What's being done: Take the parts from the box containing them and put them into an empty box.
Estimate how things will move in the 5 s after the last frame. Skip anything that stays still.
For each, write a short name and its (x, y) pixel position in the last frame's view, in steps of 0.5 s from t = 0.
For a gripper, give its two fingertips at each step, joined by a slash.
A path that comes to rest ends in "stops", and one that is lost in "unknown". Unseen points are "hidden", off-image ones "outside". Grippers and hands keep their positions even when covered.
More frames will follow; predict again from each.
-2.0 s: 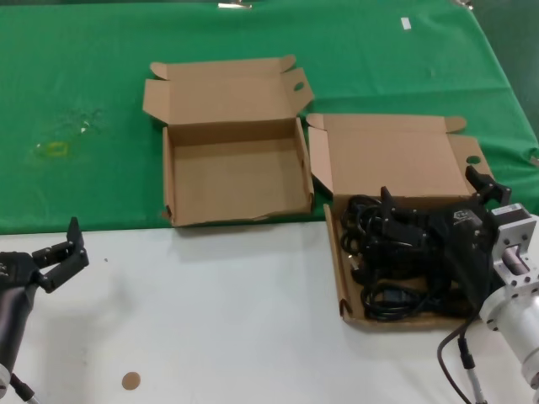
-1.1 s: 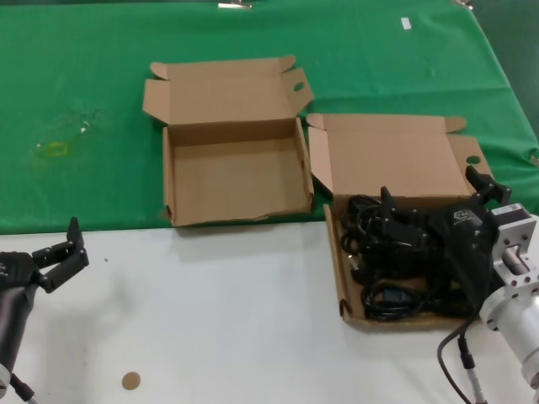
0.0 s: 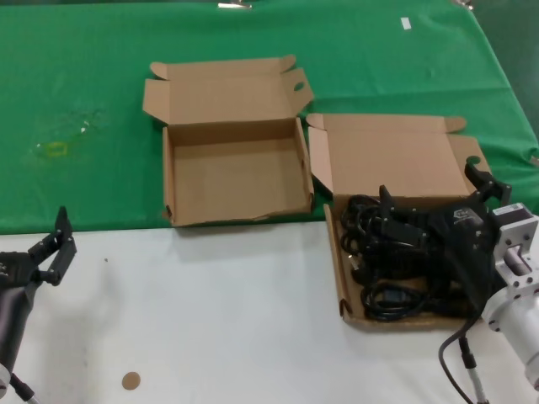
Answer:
black coiled power cord: (401, 229) (401, 229) (401, 229) (401, 229) (401, 229) (401, 229) (401, 228) (400, 224) (398, 216) (349, 190) (289, 160)
robot's left gripper: outside/(65, 213) (12, 212)/(51, 210) (27, 209)/(38, 209) stops
robot's right gripper: (387, 191)/(469, 170) (395, 188)/(478, 158) (411, 214)/(487, 166) (431, 266)/(489, 201) (428, 289)/(468, 219) (422, 282)/(453, 221) (420, 264)/(439, 226) (419, 253)/(428, 235) (409, 234)/(415, 221) (346, 181)/(351, 166) (270, 149)/(275, 135)

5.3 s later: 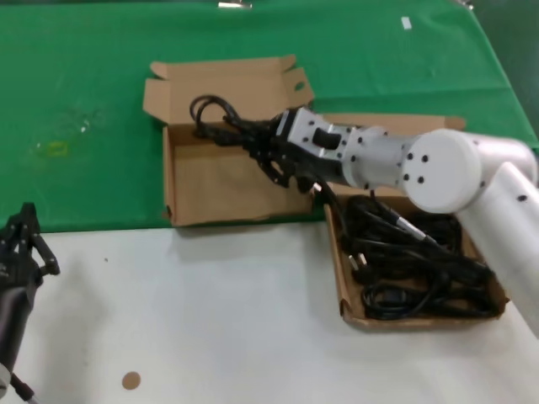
black coiled power cord: (253, 141) (248, 143) (248, 149) (250, 159) (252, 168) stops
robot's left gripper: (29, 209)/(35, 209) (29, 209)/(35, 209) (29, 209)/(35, 209) (29, 209)/(35, 209) (27, 209)/(38, 209) (16, 211)/(47, 209) outside/(64, 213) outside/(74, 218) outside/(76, 219) stops
robot's right gripper: (252, 147)/(257, 133) (250, 147)/(255, 134) (242, 154)/(250, 134) (244, 159)/(261, 115) (242, 170)/(271, 109) (248, 176)/(293, 115) (270, 178)/(328, 126) (306, 180)/(375, 140) (353, 186)/(430, 160) (380, 191)/(460, 172) (380, 191)/(460, 172)

